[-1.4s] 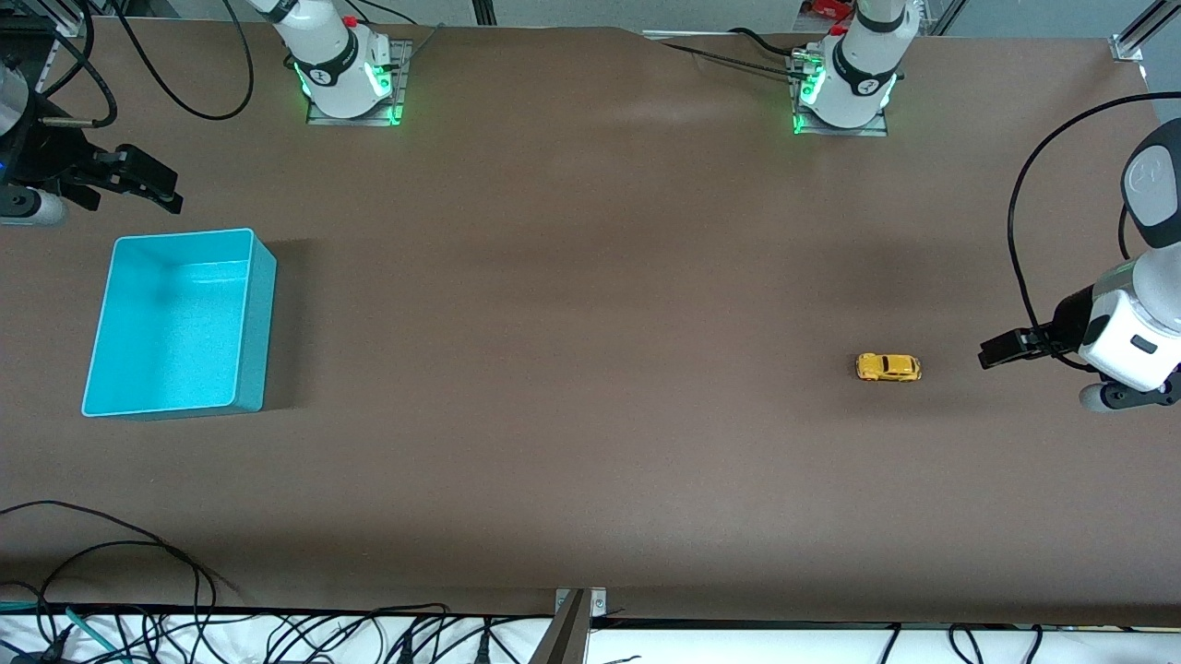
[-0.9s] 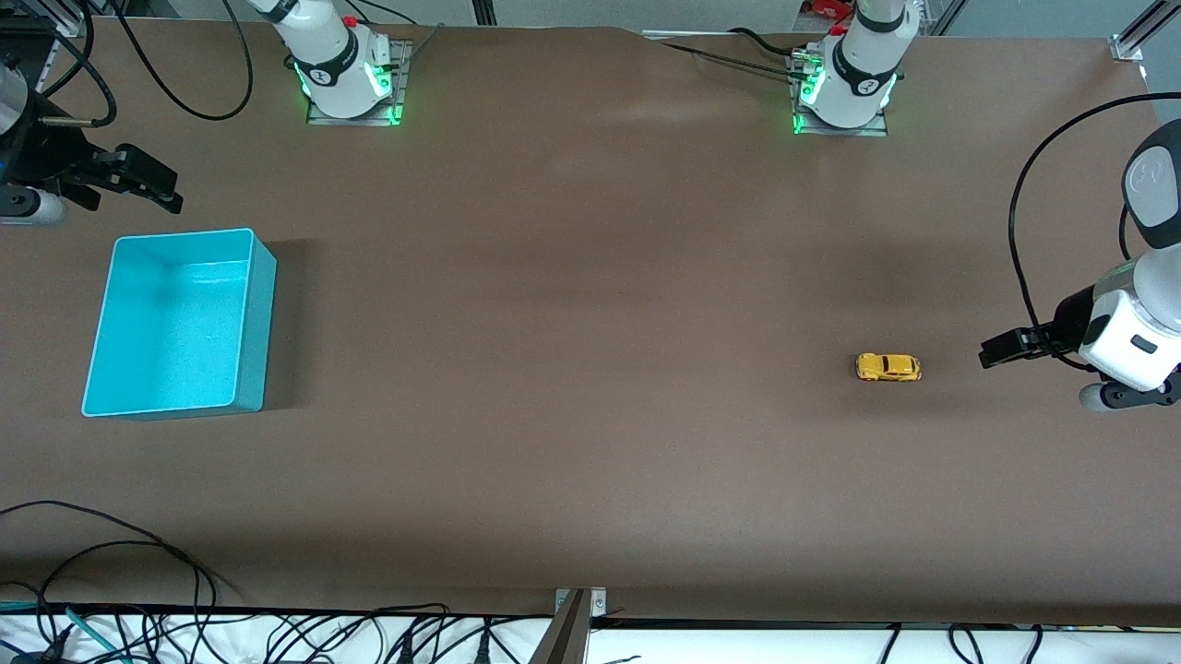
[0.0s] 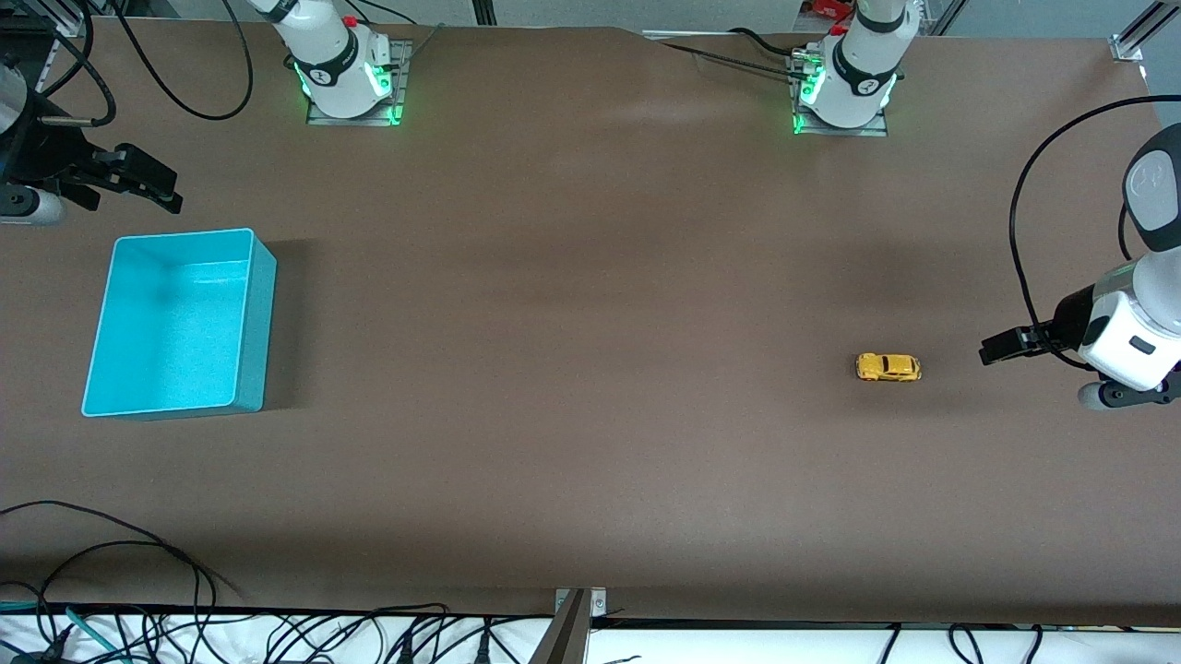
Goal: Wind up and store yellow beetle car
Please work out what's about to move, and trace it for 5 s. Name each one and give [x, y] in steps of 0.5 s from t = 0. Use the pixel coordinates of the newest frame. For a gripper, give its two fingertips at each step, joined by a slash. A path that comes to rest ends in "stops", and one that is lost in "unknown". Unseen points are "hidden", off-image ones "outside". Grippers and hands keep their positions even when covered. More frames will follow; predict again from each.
robot's left gripper: [984, 356]/[1046, 346] [982, 355]/[1043, 343] [980, 360]/[1031, 331] [982, 367]/[1012, 318] [983, 381]/[984, 323] [929, 373]/[929, 320] [903, 367]/[900, 320] [905, 383]/[897, 337] [899, 390]/[890, 345] [894, 391]/[886, 347] [890, 386]/[885, 356]

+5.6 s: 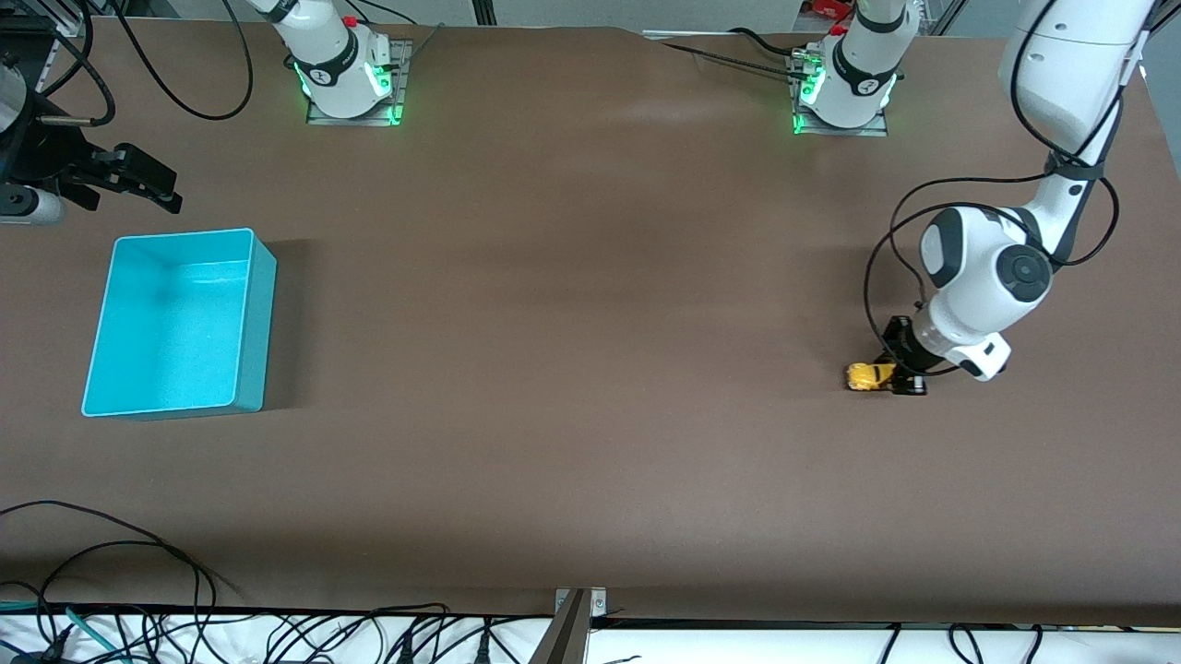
yellow beetle toy car: [878, 376] [852, 366] [870, 369] [893, 371] [917, 374] [937, 377] [937, 380] [937, 380] [937, 380] [937, 380] [901, 382]
robot's left gripper: [879, 386]/[874, 365] [849, 375]/[846, 354] [868, 378]/[864, 357] [909, 383]/[906, 362] [932, 385]/[928, 364] [939, 386]/[935, 365] [954, 410]/[946, 369] [950, 409]/[943, 362] [929, 391]/[927, 368] [929, 390]/[928, 370] [892, 390]/[892, 370]

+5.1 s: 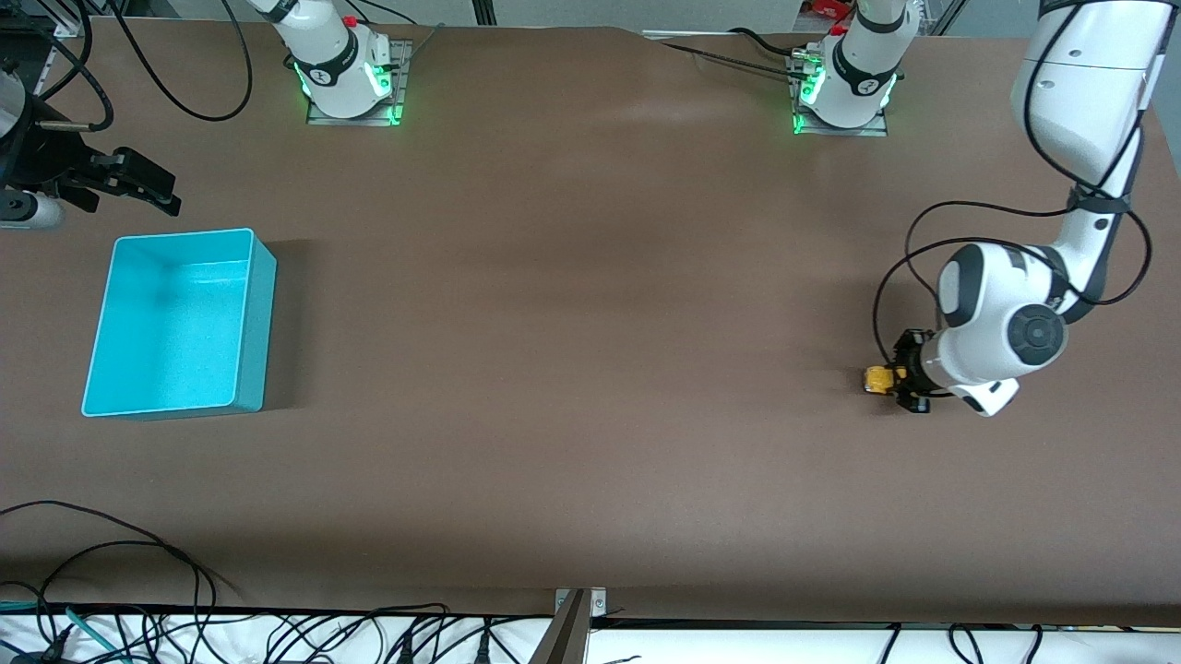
yellow beetle toy car: [897, 382] [886, 381] [881, 380] [910, 382] [931, 383] [917, 381] [902, 378] [734, 358] [566, 339] [421, 325] [344, 317]
robot's left gripper: [886, 390]/[885, 370] [855, 386]/[853, 367] [871, 389]/[869, 369] [900, 391]/[899, 371] [924, 392]/[923, 373] [929, 394]/[928, 373] [925, 408]/[922, 361] [927, 413]/[924, 365] [953, 424]/[953, 373] [1012, 435]/[1025, 381] [1048, 425]/[1084, 381]
robot's right gripper: [98, 205]/[173, 208] [96, 205]/[171, 208] [92, 205]/[167, 208] [94, 205]/[168, 208] [95, 204]/[170, 207] [97, 199]/[172, 202] [88, 192]/[164, 195] [84, 188]/[161, 191] [84, 187]/[160, 191] [88, 182]/[164, 185] [100, 189]/[174, 192]

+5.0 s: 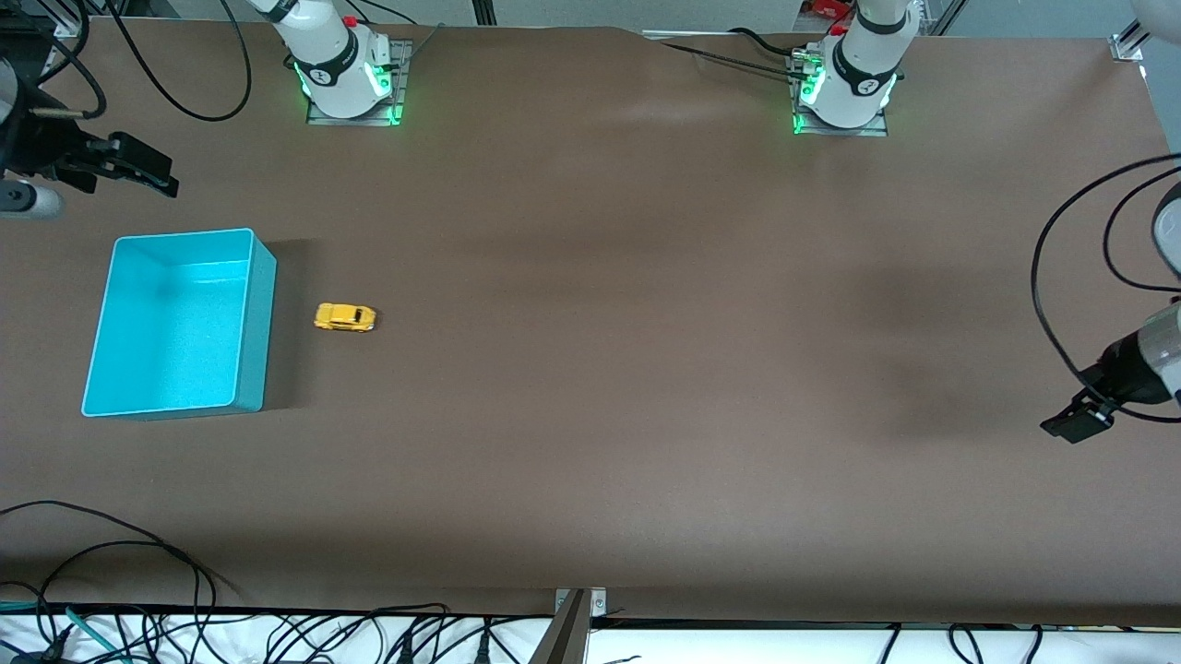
yellow beetle toy car: [345, 317] [325, 316] [323, 315] [323, 315] [323, 315] [323, 315] [323, 314] [290, 313] [238, 311] [186, 310] [199, 313]
robot's left gripper: [1046, 427]/[1080, 382] [1065, 386]/[1122, 355] [1055, 347]/[1119, 324] [1047, 345]/[1114, 328] [1047, 344]/[1114, 327] [1047, 343]/[1115, 327] [1043, 334]/[1111, 318] [1040, 331]/[1108, 315] [1037, 330]/[1104, 315] [1031, 330]/[1099, 315] [1023, 331]/[1090, 316]
robot's right gripper: [98, 187]/[172, 190] [142, 225]/[207, 241] [216, 253]/[260, 287] [276, 268]/[295, 310] [308, 287]/[314, 331] [319, 292]/[323, 335] [324, 305]/[325, 325] [322, 310]/[324, 331] [266, 310]/[269, 334] [185, 303]/[185, 327] [200, 307]/[198, 330]

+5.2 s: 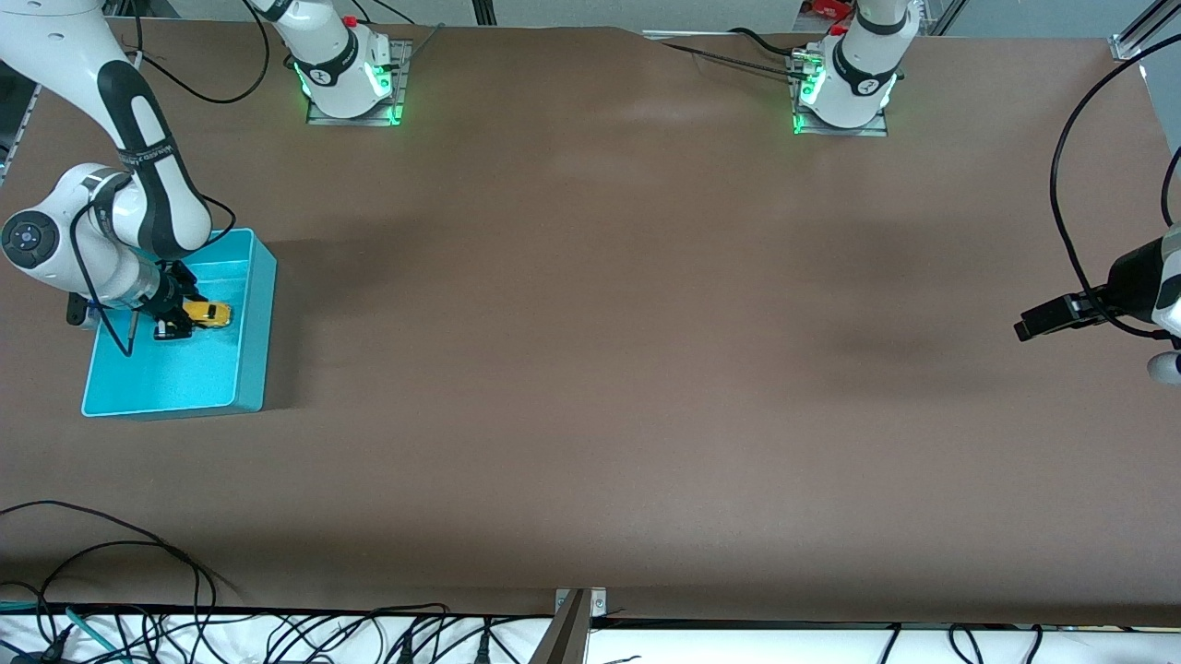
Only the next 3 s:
robot's right gripper: [202, 304]/[200, 328] [175, 280]/[170, 328] [109, 248]/[111, 305] [75, 241]/[107, 293] [80, 231]/[127, 270] [80, 201]/[150, 214] [89, 191]/[162, 198]

